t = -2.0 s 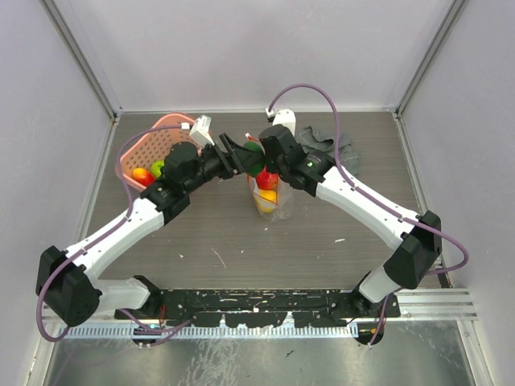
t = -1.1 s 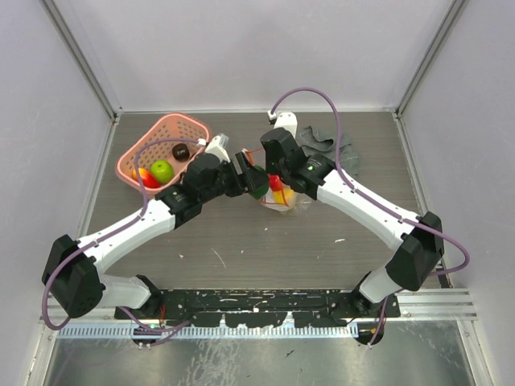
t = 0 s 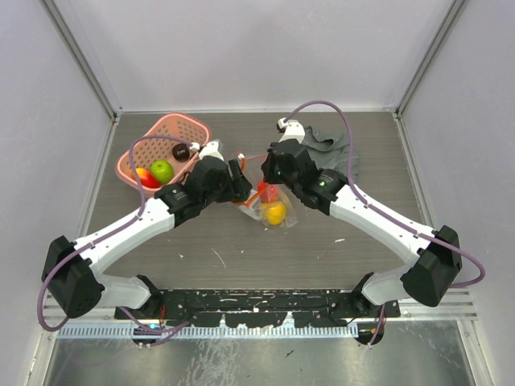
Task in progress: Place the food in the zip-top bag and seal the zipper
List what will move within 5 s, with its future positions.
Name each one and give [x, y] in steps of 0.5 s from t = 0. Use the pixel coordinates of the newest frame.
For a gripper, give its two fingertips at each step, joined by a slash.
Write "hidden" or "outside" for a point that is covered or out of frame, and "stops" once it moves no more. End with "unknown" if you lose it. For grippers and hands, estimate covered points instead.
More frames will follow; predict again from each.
clear zip-top bag: [267, 191] [265, 190] [265, 189] [265, 189] [266, 189] [266, 189] [273, 188] [279, 186] [277, 184] stops
dark green avocado: [241, 187] [245, 184] [255, 188] [262, 195] [256, 197] [257, 197] [264, 196] [272, 195] [268, 190] stops
red apple: [268, 191] [266, 192] [264, 191] [263, 190] [263, 188] [263, 187] [271, 185] [279, 183] [271, 178] [267, 181] [270, 184]
yellow lemon: [274, 212] [272, 212] [270, 211] [271, 211] [271, 210] [272, 210] [281, 208] [290, 206] [278, 205] [269, 209] [272, 212]
robot's left gripper: [230, 189]/[248, 185] [234, 183]/[251, 179] [241, 187]/[260, 183] [234, 186]/[258, 182] [221, 186]/[242, 182] [239, 190]/[242, 189] [241, 174]/[250, 174] [255, 191]/[268, 191] [256, 176]/[257, 177] [254, 180]/[256, 181] [232, 167]/[248, 169]
robot's right gripper: [264, 166]/[265, 166] [259, 168]/[259, 168] [257, 168]/[257, 168] [257, 168]/[257, 168] [258, 169]/[259, 169] [265, 169]/[266, 169] [286, 162]/[287, 162] [282, 164]/[283, 164] [303, 159]/[304, 159] [299, 163]/[300, 162] [293, 163]/[294, 163]

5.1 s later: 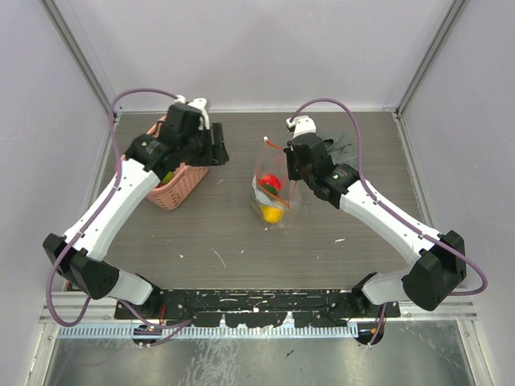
green apple: [163, 172] [162, 172] [164, 171] [172, 165] [174, 164] [174, 159] stops
red-orange mango: hidden [145, 178] [146, 177] [152, 176] [153, 176] [152, 171] hidden [154, 172] [154, 172] [151, 171] [150, 170]
robot's left gripper: [208, 158]/[227, 157] [151, 162]/[176, 154] [133, 169]/[156, 160] [147, 175]/[167, 165] [147, 179]/[169, 170] [148, 182]/[169, 174] [157, 185]/[165, 182] [152, 176]/[164, 171] [150, 174]/[172, 166] [160, 165]/[180, 154] [165, 166]/[183, 156]
robot's right gripper: [292, 163]/[292, 163] [287, 167]/[287, 167] [286, 168]/[286, 168] [286, 169]/[286, 169] [286, 170]/[286, 169] [285, 170]/[286, 169] [282, 172]/[283, 172] stops

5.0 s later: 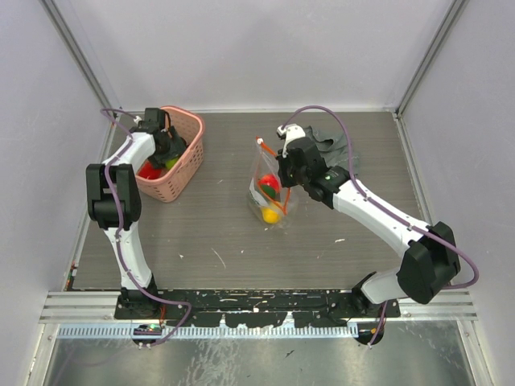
clear zip-top bag: [272, 185] [273, 186] [279, 185] [286, 182] stops
dark green avocado: [266, 193] [265, 197] [271, 196] [278, 194] [276, 192] [274, 193] [276, 194] stops
green apple: [170, 159] [169, 160] [172, 157] [177, 152] [211, 155] [251, 168] [272, 178] [272, 187] [272, 196] stops
red apple: [269, 184] [267, 186] [273, 183] [280, 179] stops
yellow lemon: [271, 213] [278, 213] [286, 209] [295, 204] [293, 202] [292, 203] [294, 203] [295, 201] stops
robot's left gripper: [165, 166]/[183, 156] [165, 165]/[183, 156] [159, 158]/[178, 148] [167, 157]/[185, 146] [204, 159]/[222, 154] [249, 171]/[266, 173] [262, 187]/[281, 190] [267, 195]/[287, 199] [265, 194]/[290, 199] [252, 183]/[278, 189] [245, 191]/[260, 192]
robot's right gripper: [280, 173]/[281, 173] [282, 167]/[282, 167] [288, 162]/[289, 162] [290, 159]/[291, 159] [287, 158]/[288, 158] [285, 159]/[285, 159] [282, 160]/[283, 159] stops

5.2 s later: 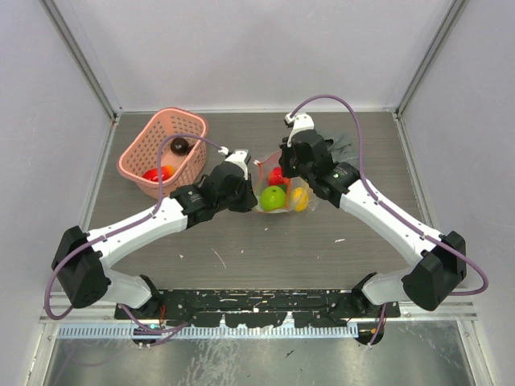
clear zip-top bag: [286, 183] [273, 194] [262, 202] [271, 194] [287, 183] [288, 184] stops
dark green avocado: [278, 191] [263, 202] [251, 212] [261, 205] [279, 191] [279, 191] [281, 192] stops
green apple: [273, 198] [274, 205] [274, 211] [281, 205] [299, 194] [300, 193] stops
red apple: [278, 177] [257, 192] [241, 204] [258, 192] [281, 179] [282, 178] [286, 178] [287, 179] [287, 180] [288, 179] [283, 180]
yellow lemon: [299, 199] [276, 215] [256, 229] [268, 222] [292, 210] [293, 210] [296, 210] stops
dark purple mangosteen: [191, 150] [191, 150] [191, 150] hidden hidden [191, 150] [191, 150] [189, 150] [185, 148] [183, 145] [185, 140]
robot's left gripper: [254, 201]/[256, 201] [261, 187]/[262, 187] [254, 188]/[255, 188] [242, 181]/[244, 181] [230, 170]/[239, 170] [175, 129]/[191, 123] [170, 148]/[190, 141] [178, 156]/[198, 147] [182, 159]/[199, 149] [185, 156]/[197, 150] [177, 155]/[190, 149]
robot's right gripper: [281, 161]/[281, 161] [283, 165]/[284, 164] [286, 170]/[287, 170] [289, 162]/[290, 162] [292, 161]/[292, 161] [297, 157]/[298, 157] [298, 161]/[299, 161] [299, 163]/[299, 163] [298, 166]/[298, 166] stops

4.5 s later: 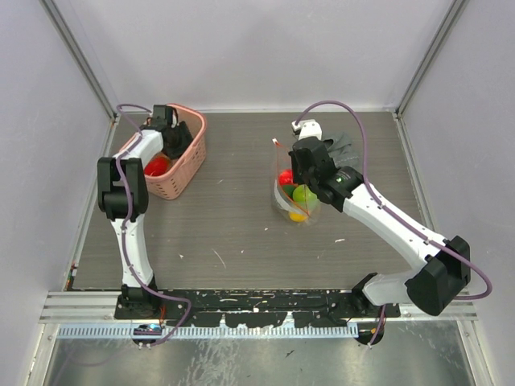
clear zip-top bag: [295, 185] [291, 185] [288, 185] [287, 185] [287, 185] stops
dark green avocado: [288, 192] [285, 194] [281, 195] [279, 195] stops
green apple: [305, 197] [303, 195] [301, 194] stops
dark purple mangosteen: [183, 146] [185, 141] [188, 136] [207, 143] [240, 155] [273, 168] [271, 172] [269, 181] [269, 180] [272, 174] [272, 174]
robot's left gripper: [185, 156]/[197, 150] [178, 155]/[191, 149] [171, 139]/[185, 134] [216, 156]/[231, 157] [254, 161]/[267, 169] [264, 172]/[276, 182] [260, 169]/[277, 181] [257, 166]/[277, 179] [225, 156]/[250, 166] [169, 153]/[198, 155] [150, 153]/[173, 155]
robot's right gripper: [297, 168]/[298, 168] [295, 165]/[296, 165] [293, 161]/[293, 160] [287, 161]/[288, 161] [286, 160]/[286, 160] stops

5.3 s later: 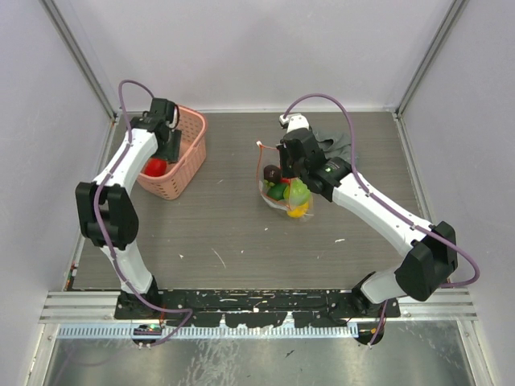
red-orange mango: [156, 166] [156, 166] [156, 166] [157, 162] [159, 149] [186, 141] [240, 151] [258, 156] [270, 166] [273, 176] [273, 183]
robot's left gripper: [146, 158]/[168, 161] [144, 165]/[165, 168] [147, 169]/[164, 172] [149, 169]/[166, 170] [148, 148]/[166, 147] [179, 144]/[196, 142] [232, 153]/[245, 155] [253, 159]/[266, 157] [267, 167]/[281, 165] [264, 181]/[279, 178] [263, 178]/[283, 175]

